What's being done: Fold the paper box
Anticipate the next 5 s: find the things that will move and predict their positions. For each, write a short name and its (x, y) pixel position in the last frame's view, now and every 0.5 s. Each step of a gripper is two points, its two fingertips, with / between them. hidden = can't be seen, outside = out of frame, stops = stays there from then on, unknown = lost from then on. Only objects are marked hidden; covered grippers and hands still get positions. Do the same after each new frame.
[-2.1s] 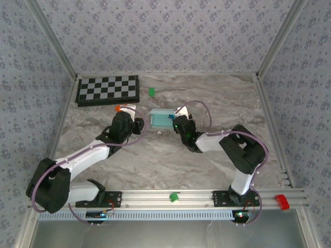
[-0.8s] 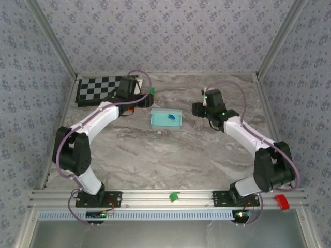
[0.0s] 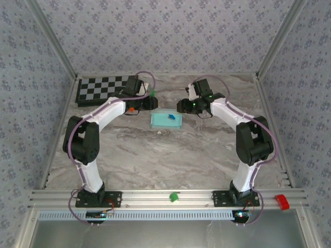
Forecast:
light teal paper box: (166, 119) (166, 119) (165, 120) (166, 122) (167, 123) (167, 124) (165, 124) (165, 124) (167, 126) (168, 128) (169, 130)
robot's left gripper: (149, 105)/(156, 105) (148, 115)/(154, 114) (148, 118)/(154, 116) (150, 121)/(155, 120) (150, 127)/(156, 126) (144, 126)/(154, 124) (147, 111)/(159, 112) (154, 114)/(163, 116) (153, 124)/(161, 124) (159, 127)/(168, 127) (152, 117)/(164, 118)
robot's right gripper: (179, 109)/(186, 109) (179, 113)/(186, 114) (178, 118)/(184, 119) (177, 119)/(182, 120) (175, 117)/(179, 117) (179, 113)/(186, 112) (189, 124)/(196, 125) (188, 135)/(195, 137) (184, 134)/(191, 136) (182, 133)/(189, 135) (181, 131)/(189, 133)

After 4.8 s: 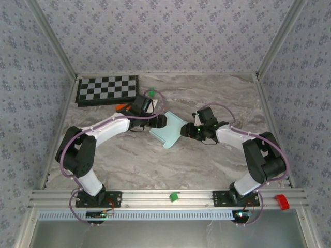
light teal paper box: (169, 130) (169, 130) (171, 131) (171, 132) (171, 130) (171, 127) (170, 124) (168, 123) stops
robot's left gripper: (153, 120)/(164, 122) (154, 123)/(164, 124) (159, 126)/(166, 126) (159, 128)/(164, 128) (159, 126)/(165, 126) (159, 125)/(165, 124) (160, 126)/(166, 124) (153, 125)/(159, 123) stops
robot's right gripper: (182, 132)/(189, 135) (181, 130)/(188, 132) (179, 131)/(186, 134) (177, 132)/(183, 135) (175, 128)/(180, 131) (174, 124)/(179, 127) (169, 116)/(175, 118) (163, 114)/(170, 115) (171, 111)/(177, 113) (166, 119)/(173, 121) (167, 121)/(173, 123)

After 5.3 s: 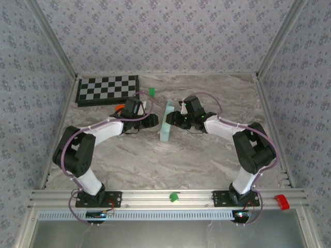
light teal paper box: (167, 121) (167, 121) (167, 121) (166, 122) (166, 122) (166, 125) (167, 128) stops
robot's left gripper: (150, 122)/(157, 121) (147, 114)/(157, 113) (155, 106)/(170, 109) (161, 112)/(173, 118) (162, 115)/(171, 120) (167, 118)/(173, 125) (167, 121)/(169, 129) (169, 123)/(168, 132) (170, 116)/(170, 129) (162, 104)/(168, 119) (126, 104)/(141, 107)
robot's right gripper: (168, 120)/(174, 123) (169, 118)/(176, 120) (193, 117)/(201, 120) (206, 123)/(214, 128) (207, 124)/(214, 129) (207, 125)/(214, 130) (207, 126)/(215, 131) (207, 126)/(215, 131) (207, 127)/(215, 132) (206, 127)/(214, 131) (200, 120)/(208, 123)

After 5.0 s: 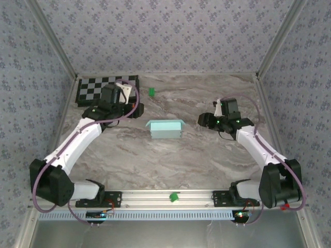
robot's left gripper: (126, 104)/(141, 107) (134, 119)/(145, 118) (143, 121)/(151, 121) (145, 123)/(151, 123) (146, 124)/(150, 124) (147, 124)/(150, 124) (149, 125)/(151, 124) stops
robot's right gripper: (200, 120)/(208, 123) (183, 119)/(191, 119) (181, 122)/(187, 122) (181, 124)/(187, 124) (182, 125)/(186, 125) (181, 124)/(185, 124) (181, 123)/(184, 123) stops

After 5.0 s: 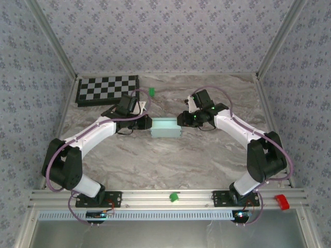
robot's left gripper: (150, 124)/(151, 124) (149, 124)/(151, 124) (149, 124)/(151, 124) (149, 124)/(151, 124) (149, 124)/(151, 124) (149, 126)/(151, 126) (148, 126)/(151, 126) (146, 125)/(150, 126) stops

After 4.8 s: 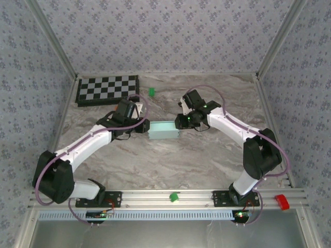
robot's right gripper: (178, 126)/(181, 126) (178, 124)/(180, 124) (178, 125)/(179, 125) (177, 128)/(181, 128) (175, 121)/(182, 121) (173, 116)/(180, 117) (173, 119)/(180, 120) (173, 122)/(180, 123) (173, 123)/(180, 124) stops

